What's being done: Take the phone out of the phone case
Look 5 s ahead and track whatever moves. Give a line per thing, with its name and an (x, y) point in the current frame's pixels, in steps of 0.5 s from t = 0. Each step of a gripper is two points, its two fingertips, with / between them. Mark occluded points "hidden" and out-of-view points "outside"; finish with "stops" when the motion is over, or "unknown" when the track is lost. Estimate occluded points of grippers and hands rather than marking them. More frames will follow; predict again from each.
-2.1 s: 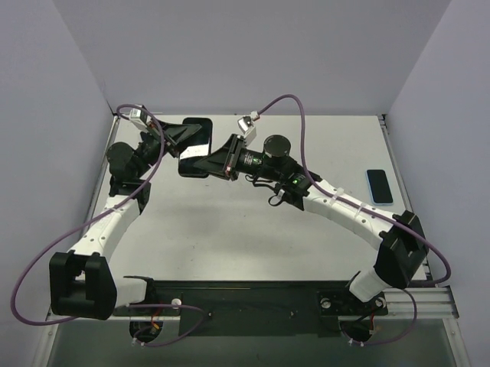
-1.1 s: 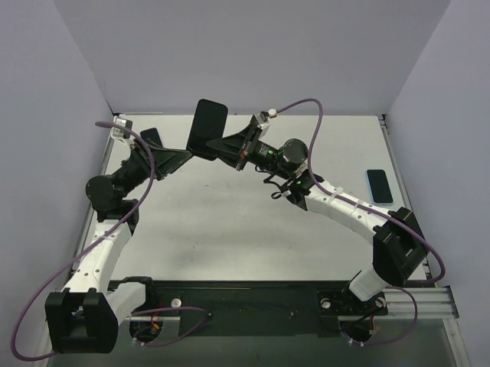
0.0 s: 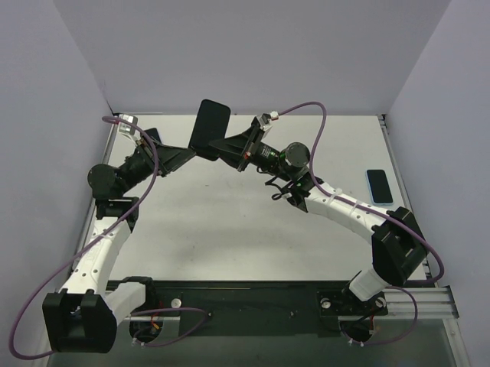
black phone: (210, 130) (209, 134) (218, 151) (248, 163) (248, 182) (202, 216) (164, 234) (148, 238) (155, 240) stops
black phone case: (210, 130) (209, 134) (196, 140) (203, 152) stops
robot's left gripper: (196, 150)/(195, 149) (194, 148)/(194, 147) (184, 151)/(185, 150) (196, 154)/(197, 153) (188, 173)/(195, 160) (144, 147)/(161, 131) (126, 142)/(148, 129) (128, 145)/(151, 131) (138, 152)/(161, 139) (146, 161)/(167, 151) (142, 145)/(162, 136)
robot's right gripper: (209, 146)/(209, 146) (206, 151)/(206, 151) (213, 173)/(213, 173) (248, 186)/(248, 186) (247, 199)/(248, 199) (206, 233)/(206, 233) (144, 253)/(145, 253) (142, 249)/(148, 251) (197, 237)/(215, 241) (245, 227)/(261, 227) (261, 224)/(277, 225)

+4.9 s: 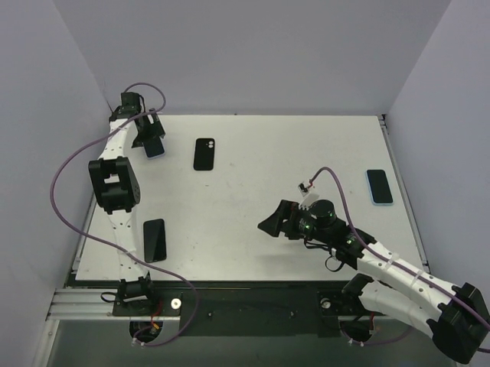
black phone: (153, 143) (153, 143) (154, 143) (155, 142) (157, 147) (156, 156) (165, 166) (218, 175) (233, 175) (240, 179) (259, 180)
lavender phone case: (153, 143) (153, 143) (154, 143) (155, 142) (157, 147) (156, 156) (165, 166) (218, 175) (234, 175) (240, 179) (260, 180)
robot's left gripper: (142, 145)/(162, 136) (142, 151)/(162, 145) (142, 151)/(163, 143) (146, 147)/(165, 137) (148, 148)/(166, 143) (147, 152)/(165, 147) (157, 176)/(172, 162) (218, 187)/(221, 166) (234, 188)/(234, 166) (244, 195)/(244, 172) (245, 197)/(249, 176)
robot's right gripper: (260, 225)/(276, 226) (265, 222)/(281, 225) (268, 221)/(282, 223) (268, 222)/(283, 225) (269, 220)/(283, 224) (271, 222)/(287, 226) (272, 220)/(289, 223) (238, 222)/(259, 213) (240, 203)/(256, 198) (239, 188)/(247, 186) (251, 190)/(252, 189)

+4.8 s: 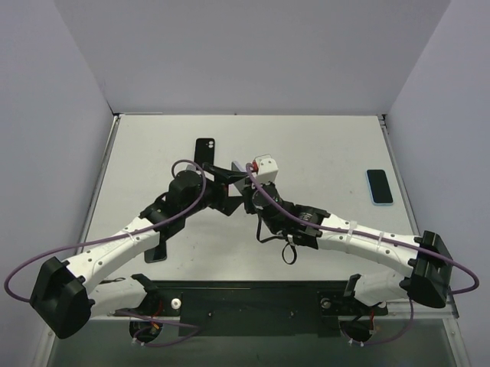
black phone: (240, 180) (289, 180) (267, 226) (258, 219) (250, 210) (246, 200) (253, 194) (259, 185) (259, 184) (254, 185) (261, 188)
lavender phone case: (240, 180) (290, 180) (267, 226) (258, 218) (250, 210) (246, 200) (253, 194) (259, 185) (259, 184) (254, 185) (261, 188)
robot's left gripper: (245, 197)/(247, 174) (225, 206)/(232, 190) (240, 200)/(251, 211) (257, 249)/(258, 255) (248, 225)/(249, 227) (250, 208)/(250, 209) (255, 204)/(256, 205) (239, 201)/(240, 202) (241, 200)/(240, 200) (242, 214)/(241, 215) (241, 205)/(237, 220)
robot's right gripper: (246, 189)/(247, 188) (291, 191)/(292, 191) (271, 230)/(272, 229) (265, 248)/(266, 248) (258, 221)/(265, 216) (257, 187)/(258, 188) (254, 178)/(254, 178) (268, 165)/(267, 166) (269, 164)/(269, 165) (249, 164)/(249, 165) (259, 165)/(259, 166)

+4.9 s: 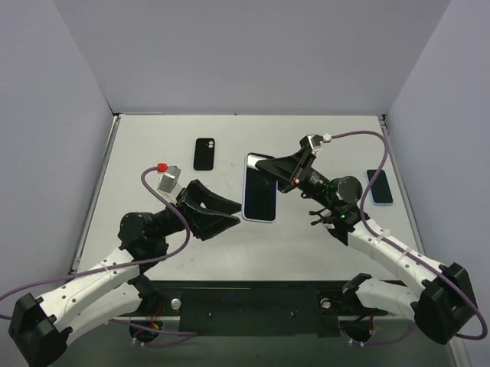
black phone: (260, 188) (263, 189) (266, 189) (270, 184) (273, 182) (276, 183) (271, 176) (271, 167) (273, 159) (268, 154) (264, 162)
lavender phone case: (260, 188) (263, 189) (266, 189) (270, 184) (273, 182) (276, 183) (271, 176) (271, 167) (273, 159) (267, 154) (264, 162)
robot's left gripper: (243, 205)/(239, 219) (245, 200)/(244, 209) (250, 206)/(249, 211) (256, 211)/(255, 215) (256, 207)/(254, 213) (259, 205)/(258, 205) (256, 199)/(254, 201) (256, 203)/(254, 207) (264, 190)/(263, 194) (250, 173)/(254, 175) (245, 181)/(252, 186)
robot's right gripper: (256, 164)/(256, 165) (262, 166)/(262, 167) (266, 165)/(267, 165) (275, 158)/(275, 159) (277, 159)/(277, 160) (279, 159)/(279, 159) (270, 150)/(269, 150) (264, 147)/(262, 149) (271, 137)/(269, 139) (269, 129)/(267, 131) (263, 137)/(262, 139)

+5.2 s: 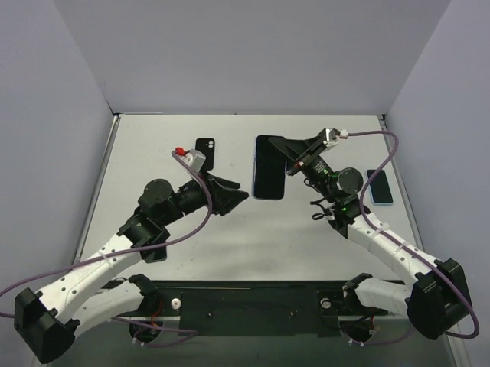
black phone: (269, 167) (277, 169) (281, 170) (281, 171) (282, 171) (282, 171) (281, 169) (275, 179) (263, 169) (253, 161) (251, 160)
lavender phone case: (269, 167) (277, 169) (281, 170) (281, 171) (282, 171) (282, 171) (281, 169) (275, 179) (263, 169) (253, 161) (251, 160)
robot's left gripper: (238, 184)/(248, 193) (242, 194)/(244, 201) (264, 207)/(262, 211) (274, 204)/(274, 206) (273, 205)/(270, 209) (274, 204)/(271, 208) (272, 202)/(272, 206) (274, 197)/(275, 197) (265, 188)/(265, 189) (255, 181)/(255, 181) (253, 181)/(252, 181)
robot's right gripper: (270, 139)/(269, 140) (279, 136)/(278, 136) (277, 141)/(277, 141) (279, 140)/(278, 141) (278, 142)/(278, 142) (278, 142)/(278, 142) (278, 139)/(278, 140) (271, 151)/(271, 151) (268, 172)/(274, 173) (276, 197)/(278, 195) (266, 193)/(268, 191)

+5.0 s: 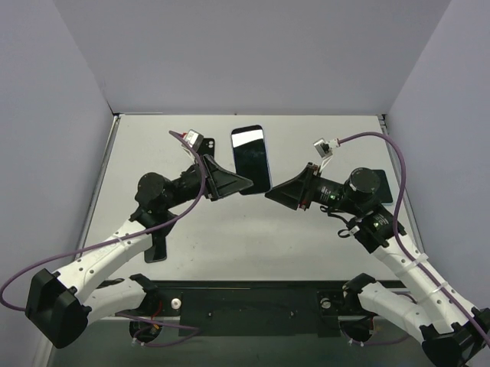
black phone: (251, 160) (252, 161) (250, 165) (240, 189) (202, 235) (192, 239) (191, 236) (190, 235) (189, 236) (186, 239) (185, 239)
lavender phone case: (251, 160) (252, 161) (261, 159) (304, 149) (314, 167) (305, 170) (301, 170) (301, 171) (296, 172) (266, 164) (224, 149)
robot's left gripper: (253, 181)/(252, 181) (253, 182)/(252, 182) (252, 185)/(252, 185) (241, 207)/(241, 207) (203, 251)/(204, 250) (192, 254)/(193, 254) (191, 249)/(193, 248) (191, 247)/(195, 245) (179, 252)/(191, 248) (174, 251)/(189, 244) (163, 198)/(185, 191)
robot's right gripper: (266, 193)/(268, 191) (265, 198)/(266, 195) (259, 187)/(260, 185) (315, 165)/(316, 165) (314, 183)/(315, 183) (305, 185)/(305, 186) (302, 185)/(303, 185) (301, 186)/(302, 186) (301, 187)/(302, 187) (271, 187)/(272, 187) (210, 153)/(211, 153)

